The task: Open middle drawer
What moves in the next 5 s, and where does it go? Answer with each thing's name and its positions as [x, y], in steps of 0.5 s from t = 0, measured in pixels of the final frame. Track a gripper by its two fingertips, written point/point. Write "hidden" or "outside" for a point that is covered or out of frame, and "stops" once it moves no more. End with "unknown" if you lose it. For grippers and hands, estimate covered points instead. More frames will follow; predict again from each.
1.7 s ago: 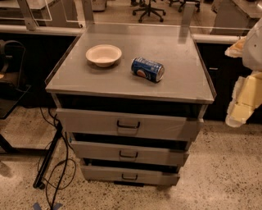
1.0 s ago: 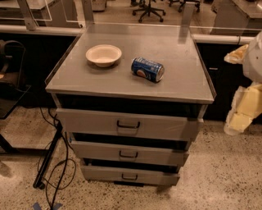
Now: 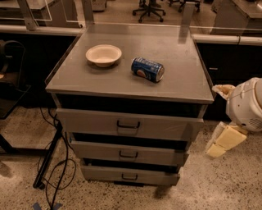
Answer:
robot gripper: [213, 88]/[210, 155] [201, 102]/[198, 170] [192, 113]/[187, 181] [186, 120]/[180, 187] [186, 119]/[180, 185] [184, 121]/[177, 184] [180, 128]/[171, 186] [176, 133]/[165, 187] [172, 136]/[161, 189] [168, 140]/[158, 191] [163, 145]/[154, 192]

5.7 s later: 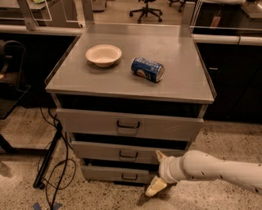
gray drawer with black handle: [129, 153] [129, 153] [129, 153] [129, 153] [129, 153] [129, 153] [129, 153] [129, 153] [129, 155] [129, 156] [128, 158]
robot gripper: [157, 151]/[148, 194] [157, 150]/[148, 193] [160, 143]/[150, 185] [161, 142]/[150, 180] [161, 141]/[150, 178] [161, 141]/[149, 176] [160, 143]/[149, 170] [159, 145]/[150, 163] [156, 148]/[152, 159] [156, 149]/[153, 160] [157, 154]/[152, 164]

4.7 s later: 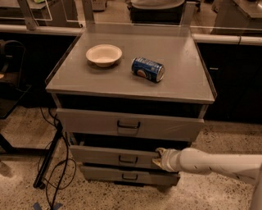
gray drawer with black handle: [129, 156] [128, 159] [128, 160] [128, 160] [128, 160] [128, 161] [127, 162] [127, 164] stops
robot gripper: [156, 150]/[153, 160] [157, 156]/[152, 167] [156, 157]/[152, 168] [156, 157]/[152, 170] [158, 155]/[151, 173] [160, 158]/[154, 173] [162, 162]/[157, 174] [161, 165]/[157, 176] [161, 169]/[157, 180] [162, 168]/[158, 179] [164, 167]/[158, 179]

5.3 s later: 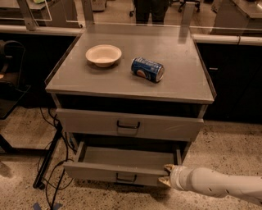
gray drawer with black handle: [126, 165] [126, 166] [125, 168] [125, 169] [125, 168] [126, 168] [126, 168] [126, 168] [125, 170] [125, 172] [125, 173]
robot gripper: [165, 166]/[159, 179] [165, 170]/[159, 182] [164, 174]/[159, 186] [164, 176]/[160, 188] [164, 176]/[160, 187] [166, 173]/[160, 188] [168, 172]/[161, 188] [168, 173]/[162, 187] [168, 178]/[163, 190] [168, 184]/[164, 195] [172, 182]/[165, 200]

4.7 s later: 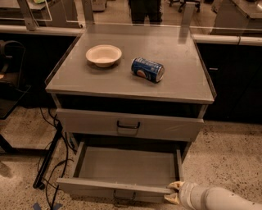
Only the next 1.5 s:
robot gripper: [168, 186]/[164, 196] [173, 179]/[166, 201] [178, 173]/[167, 206] [181, 169]/[168, 208]

